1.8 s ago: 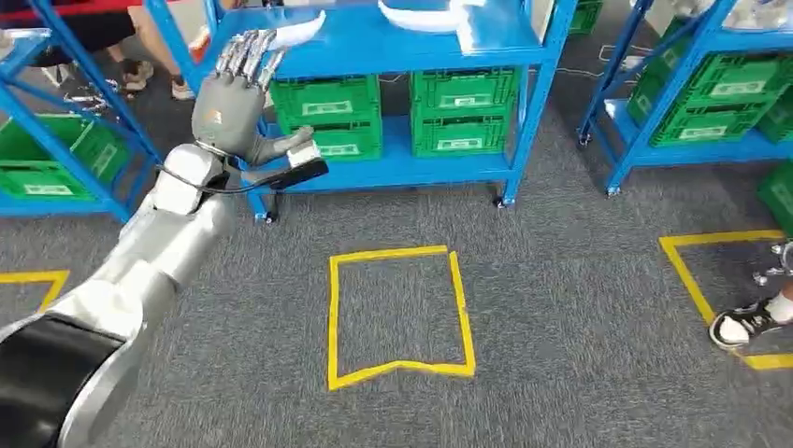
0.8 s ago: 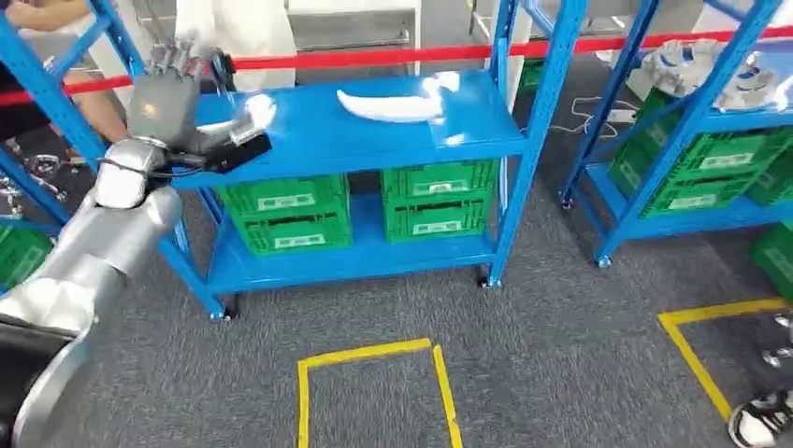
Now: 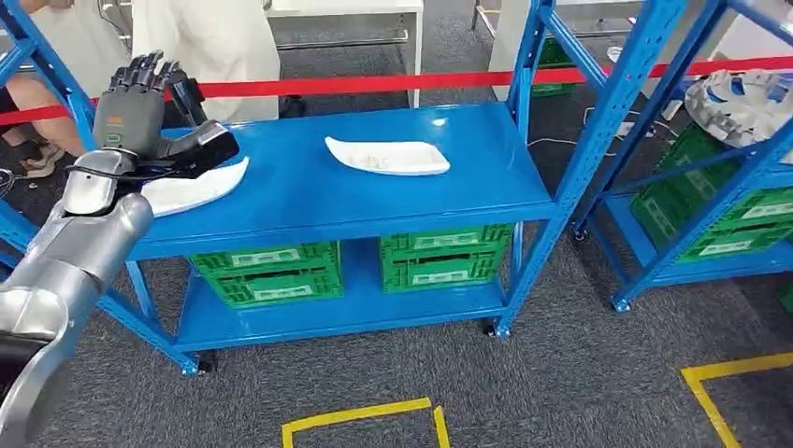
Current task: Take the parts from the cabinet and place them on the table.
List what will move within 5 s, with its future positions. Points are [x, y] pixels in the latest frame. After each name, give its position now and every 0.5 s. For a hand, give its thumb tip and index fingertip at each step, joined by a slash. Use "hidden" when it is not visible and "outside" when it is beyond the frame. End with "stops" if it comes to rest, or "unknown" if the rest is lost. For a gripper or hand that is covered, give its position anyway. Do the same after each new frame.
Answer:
white curved plastic part: [183, 192] [139, 257] [152, 267] stops
left robot hand: [213, 127]/[180, 63] [196, 147]/[159, 109] [217, 196]/[202, 129] [215, 222]/[211, 156] [214, 248]/[221, 184] [212, 275]/[230, 212] [222, 278]/[243, 213] [218, 270]/[236, 202] [200, 257]/[212, 187] [156, 265]/[166, 193] [94, 285]/[112, 204]

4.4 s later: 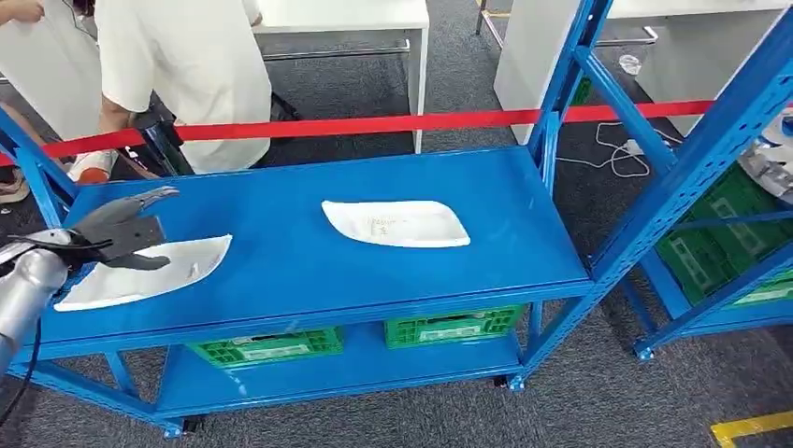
white curved plastic part: [147, 271] [147, 271] [147, 271] [147, 271] [147, 271] [147, 271] [149, 270] [152, 265] [154, 257] [153, 252] [172, 253]
left robot hand: [169, 261]/[177, 191] [107, 281]/[123, 202] [45, 301]/[69, 213] [74, 303]/[104, 224] [127, 302]/[160, 234] [167, 297]/[198, 237] [180, 289]/[199, 234] [178, 283]/[189, 241] [173, 274]/[173, 252] [168, 270]/[167, 252] [179, 278]/[190, 253]

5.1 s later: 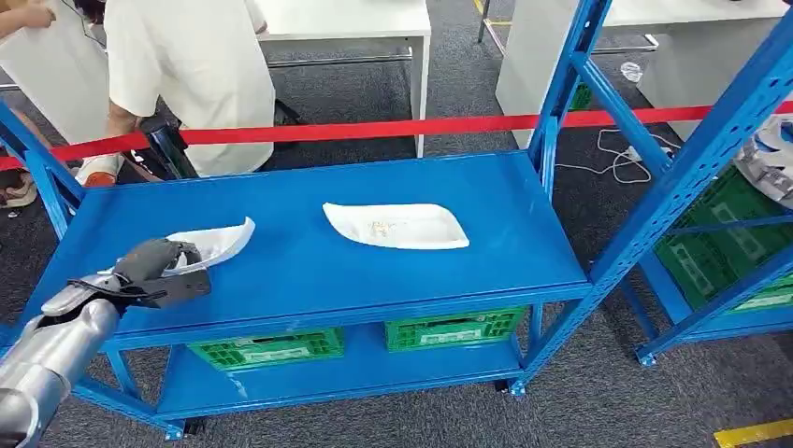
white curved plastic part: [177, 254] [187, 217] [198, 189] [206, 202] [186, 221] [188, 235] [182, 248] [173, 261] [151, 286] [144, 293] [140, 289]
left robot hand: [182, 280]/[196, 254] [183, 245]/[181, 223] [185, 217]/[170, 199] [187, 225]/[174, 209] [164, 246]/[150, 230] [164, 249]/[153, 235] [160, 264]/[148, 249] [155, 282]/[140, 267] [135, 311]/[122, 294] [130, 318]/[116, 301] [129, 316]/[116, 298]

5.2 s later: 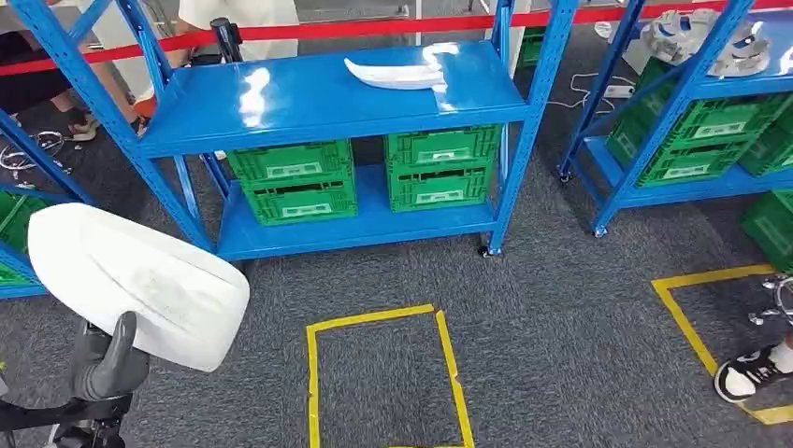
white curved plastic part: [138, 286] [144, 286] [134, 297] [141, 299] [148, 291] [149, 280] [157, 275] [160, 269] [160, 271] [140, 256] [145, 265]
left robot hand: [129, 313]/[115, 296] [134, 313]/[120, 296] [125, 325]/[111, 308] [132, 327]/[118, 310] [142, 320]/[127, 303] [146, 310]/[131, 293] [153, 304]/[138, 287] [154, 293]/[139, 277] [156, 299]/[141, 282] [140, 290]/[125, 272] [144, 296]/[129, 279]

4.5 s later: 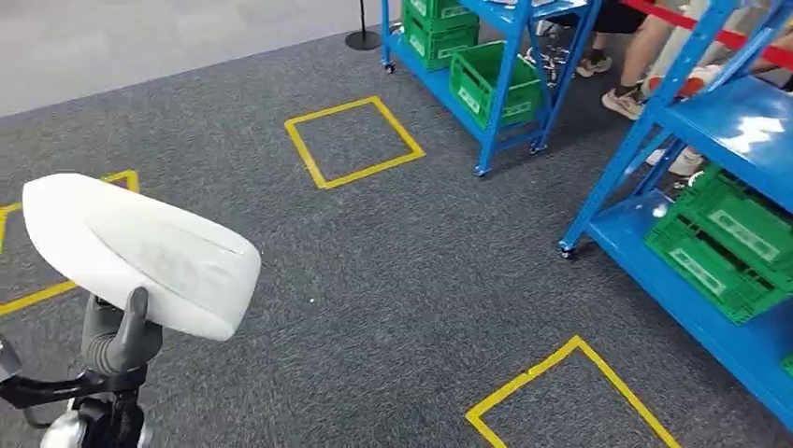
white curved plastic part: [140, 256] [145, 265] [151, 274] [153, 281] [152, 283] [151, 285] [147, 282] [137, 270] [123, 251] [115, 236] [105, 230]
left robot hand: [140, 290]/[125, 272] [144, 296]/[129, 279] [148, 303]/[133, 286] [150, 308]/[135, 291] [151, 310]/[136, 293] [152, 313]/[136, 296] [151, 311]/[134, 294] [145, 301]/[128, 284] [135, 284]/[117, 268] [130, 269]/[113, 254] [119, 262]/[102, 248]

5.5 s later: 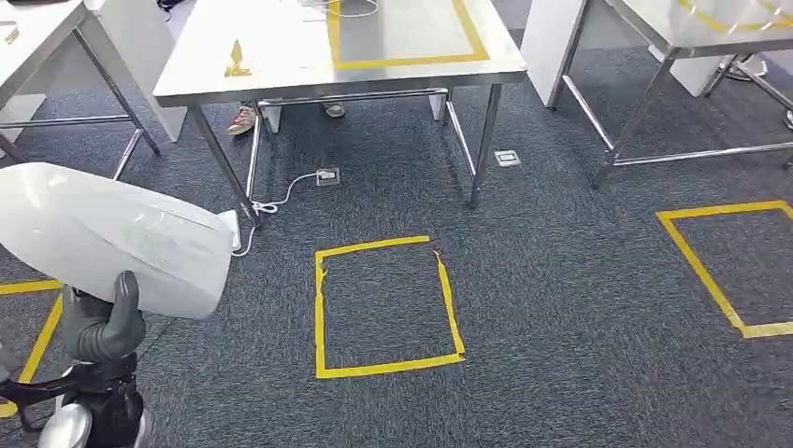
white curved plastic part: [109, 240] [101, 241] [97, 240] [91, 242] [94, 237] [87, 234] [87, 231] [90, 228] [92, 230] [114, 229] [168, 221]
left robot hand: [126, 272]/[109, 257] [113, 274]/[96, 259] [108, 273]/[91, 258] [101, 276]/[83, 261] [103, 272]/[85, 257] [96, 269]/[79, 254] [98, 265]/[80, 251] [102, 261]/[84, 247] [105, 263]/[87, 248] [126, 260]/[109, 241] [175, 246]/[161, 217]

